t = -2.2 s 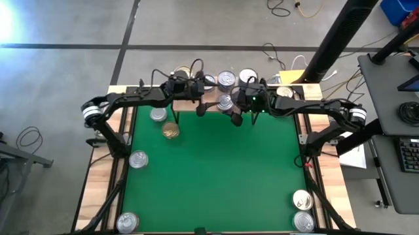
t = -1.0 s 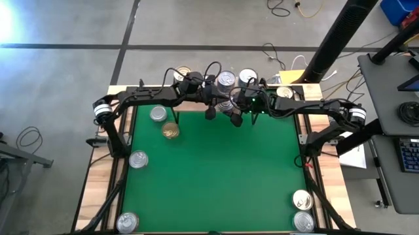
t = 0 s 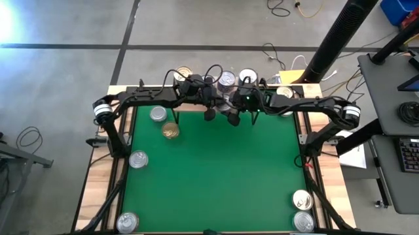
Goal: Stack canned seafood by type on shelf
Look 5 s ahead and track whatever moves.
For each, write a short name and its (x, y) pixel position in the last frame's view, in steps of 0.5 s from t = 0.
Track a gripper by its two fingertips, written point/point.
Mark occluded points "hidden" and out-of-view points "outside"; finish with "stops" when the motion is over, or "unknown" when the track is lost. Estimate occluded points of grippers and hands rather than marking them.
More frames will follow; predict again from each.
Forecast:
robot's left gripper: (225, 100)/(225, 100) (224, 103)/(224, 103) (223, 102)/(223, 102) (230, 106)/(230, 106) (234, 102)/(234, 102) (232, 101)/(232, 101) (233, 99)/(233, 99) (230, 91)/(230, 91) (205, 121)/(205, 121) (173, 158)/(173, 158) (142, 200)/(142, 200)
robot's right gripper: (221, 111)/(227, 97) (224, 112)/(229, 97) (226, 112)/(231, 98) (224, 112)/(229, 97) (224, 114)/(228, 99) (230, 115)/(234, 100) (237, 114)/(242, 99) (240, 114)/(245, 99) (234, 132)/(236, 115) (217, 159)/(216, 140) (201, 189)/(200, 170)

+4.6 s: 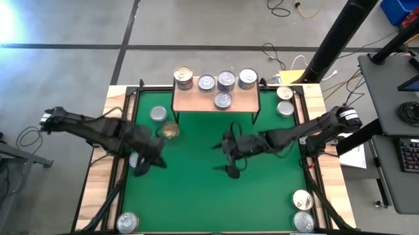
silver pull-tab seafood can: (128, 223) (128, 223) (129, 223) hidden hidden hidden (188, 204) (206, 210) (209, 213) (201, 205) (196, 188)
robot's left gripper: (166, 168)/(166, 168) (139, 204)/(139, 204) (116, 216)/(116, 216) (121, 218)/(121, 218) (161, 213)/(161, 213) (161, 213)/(161, 213) (168, 201)/(168, 201) (175, 206)/(175, 206) (176, 201)/(176, 201) (170, 200)/(170, 200) (166, 197)/(166, 197)
robot's right gripper: (212, 167)/(211, 148) (197, 194)/(197, 175) (188, 195)/(192, 175) (190, 196)/(194, 176) (191, 195)/(195, 176) (195, 208)/(197, 188) (201, 217)/(201, 198) (213, 215)/(219, 198) (211, 207)/(219, 191) (197, 202)/(203, 186) (192, 186)/(198, 170)

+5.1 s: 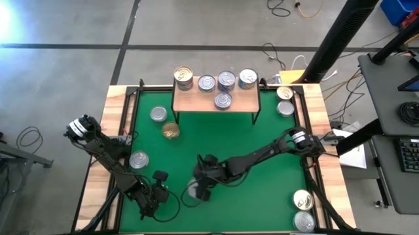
robot's left gripper: (165, 196)/(165, 196) (165, 195)/(165, 195) (177, 205)/(177, 205) (189, 203)/(189, 203) (194, 198)/(194, 198) (183, 177)/(183, 177) (182, 182)/(182, 182) (182, 183)/(182, 183) (180, 184)/(180, 184) (174, 192)/(174, 192) (182, 196)/(182, 196)
robot's right gripper: (193, 187)/(198, 170) (221, 175)/(229, 159) (213, 197)/(216, 181) (210, 198)/(211, 180) (210, 196)/(210, 178) (206, 185)/(207, 167) (206, 177)/(207, 159) (205, 166)/(210, 150) (203, 185)/(203, 167) (202, 193)/(201, 176) (189, 202)/(188, 184)

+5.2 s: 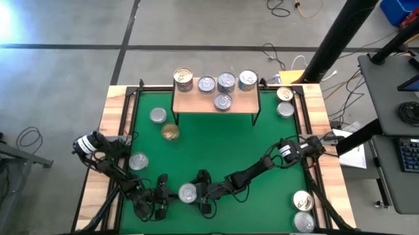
silver pull-tab seafood can: (188, 193) (188, 193) (191, 185) (194, 177) (206, 154) (219, 123) (222, 104) (222, 97) stops
robot's left gripper: (182, 196)/(182, 196) (183, 195)/(183, 195) (183, 194)/(183, 194) (181, 188)/(181, 188) (193, 180)/(193, 180) (201, 158)/(201, 158) (201, 118)/(201, 118) (205, 99)/(205, 99) (215, 93)/(215, 93) (220, 94)/(220, 94) (225, 95)/(225, 95)
robot's right gripper: (187, 201)/(186, 183) (186, 200)/(186, 182) (185, 199)/(185, 182) (189, 193)/(189, 175) (206, 162)/(211, 145) (216, 124)/(226, 110) (216, 106)/(226, 93) (217, 103)/(226, 90) (219, 104)/(228, 93) (217, 106)/(226, 94) (216, 106)/(225, 94)

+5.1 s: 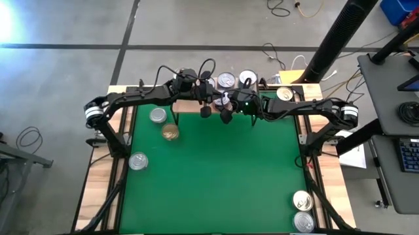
robot's right gripper: (216, 106)/(225, 94) (216, 108)/(224, 95) (216, 109)/(224, 96) (215, 109)/(224, 96) (217, 110)/(225, 97) (217, 110)/(225, 97) (217, 111)/(225, 98) (219, 114)/(227, 100) (219, 111)/(227, 97) (221, 114)/(227, 99) (224, 117)/(230, 102)

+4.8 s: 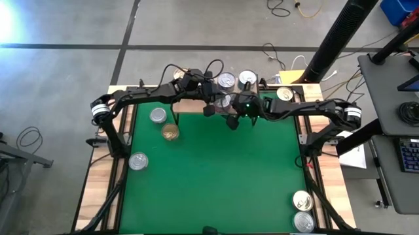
robot's left gripper: (224, 98)/(224, 98) (225, 98)/(225, 98) (226, 97)/(226, 97) (213, 101)/(213, 101) (207, 115)/(207, 115) (214, 113)/(214, 113) (218, 111)/(218, 111) (218, 110)/(218, 110) (209, 146)/(209, 146) (183, 171)/(183, 171) (169, 179)/(169, 179)
robot's right gripper: (221, 117)/(227, 103) (225, 117)/(232, 102) (230, 117)/(238, 102) (231, 119)/(239, 105) (231, 126)/(239, 111) (225, 121)/(234, 107) (228, 115)/(238, 103) (227, 116)/(238, 103) (226, 122)/(235, 108) (229, 150)/(238, 136) (222, 178)/(231, 163)

